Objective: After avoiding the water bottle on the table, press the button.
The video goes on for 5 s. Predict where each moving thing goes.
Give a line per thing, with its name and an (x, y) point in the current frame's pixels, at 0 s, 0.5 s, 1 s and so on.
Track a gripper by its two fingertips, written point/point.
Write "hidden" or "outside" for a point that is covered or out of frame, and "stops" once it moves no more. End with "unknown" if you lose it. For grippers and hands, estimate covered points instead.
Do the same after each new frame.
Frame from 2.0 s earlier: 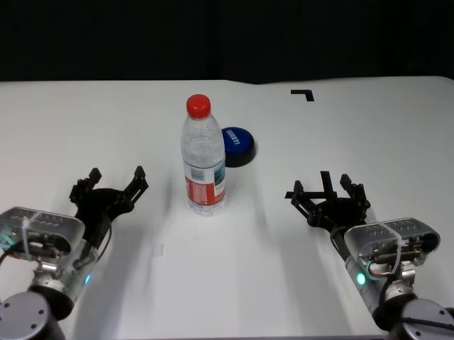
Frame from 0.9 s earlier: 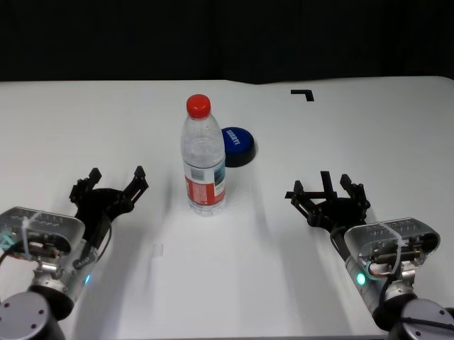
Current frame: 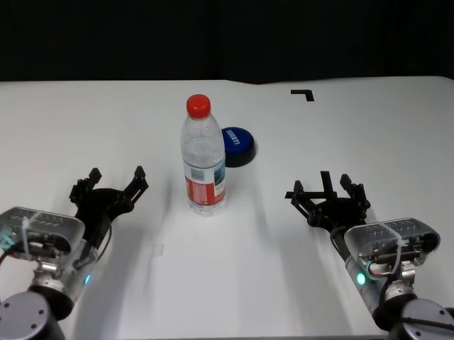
robot's left gripper: (81, 161)/(127, 166) (81, 160)/(127, 166) (77, 155)/(124, 163) (73, 148)/(122, 159) (69, 149)/(121, 162) (73, 155)/(125, 168) (88, 160)/(138, 176) (105, 162)/(153, 181) (121, 160)/(166, 181) (130, 158)/(175, 179) (134, 154)/(177, 176)

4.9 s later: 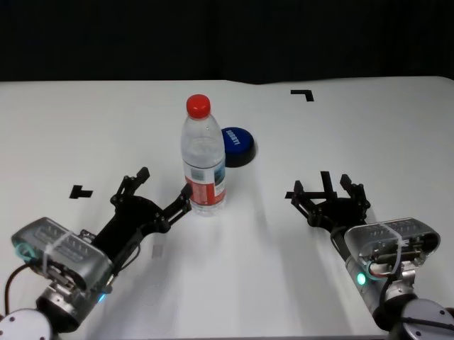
robot's left gripper: (133, 155)/(177, 177) (136, 151)/(179, 173) (140, 147)/(182, 170) (144, 145)/(186, 168) (149, 142)/(190, 165) (151, 140)/(192, 163) (150, 140)/(191, 163) (142, 142)/(184, 165) (127, 146)/(171, 168) (114, 151)/(160, 171) (101, 154)/(149, 172)

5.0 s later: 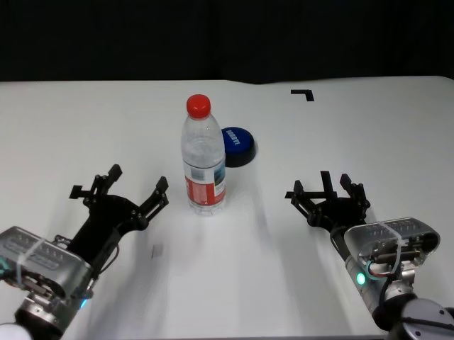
robot's left gripper: (101, 154)/(149, 172) (87, 157)/(137, 173) (75, 160)/(126, 174) (66, 163)/(119, 176) (63, 169)/(116, 181) (63, 174)/(116, 185) (61, 177)/(114, 188) (59, 176)/(112, 187) (57, 170)/(110, 181) (59, 161)/(111, 173) (59, 155)/(111, 167)

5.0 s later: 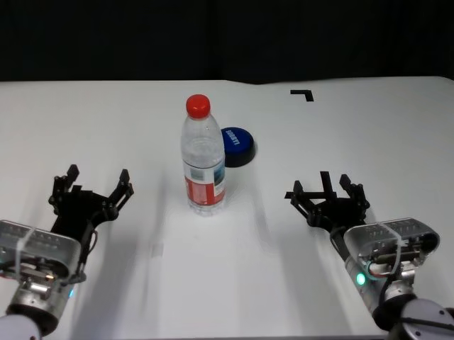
robot's left gripper: (59, 155)/(111, 167) (61, 150)/(112, 162) (65, 145)/(115, 158) (70, 140)/(119, 153) (75, 134)/(123, 147) (78, 129)/(125, 143) (80, 125)/(127, 139) (83, 120)/(129, 135) (87, 115)/(133, 131) (91, 112)/(136, 128) (95, 109)/(140, 125)

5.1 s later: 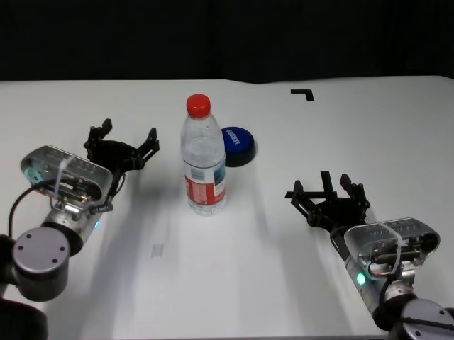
robot's left gripper: (96, 108)/(141, 125) (103, 105)/(146, 122) (107, 103)/(150, 121) (111, 104)/(153, 122) (116, 104)/(157, 123) (120, 102)/(160, 121) (123, 98)/(163, 118) (128, 95)/(167, 116) (134, 92)/(172, 113) (136, 89)/(174, 111) (142, 86)/(179, 108)

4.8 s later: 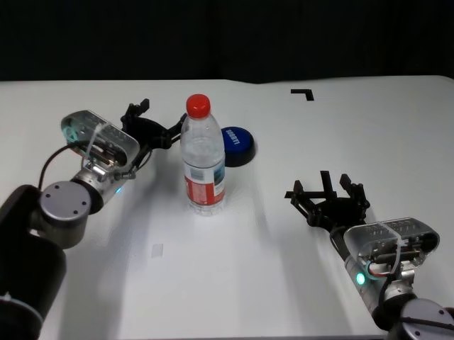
robot's left gripper: (139, 87)/(176, 109) (146, 85)/(183, 107) (153, 86)/(189, 108) (155, 85)/(191, 108) (146, 84)/(182, 106) (130, 82)/(169, 103) (118, 83)/(157, 103) (106, 87)/(147, 106) (94, 91)/(137, 109) (83, 95)/(128, 112) (74, 101)/(120, 117)

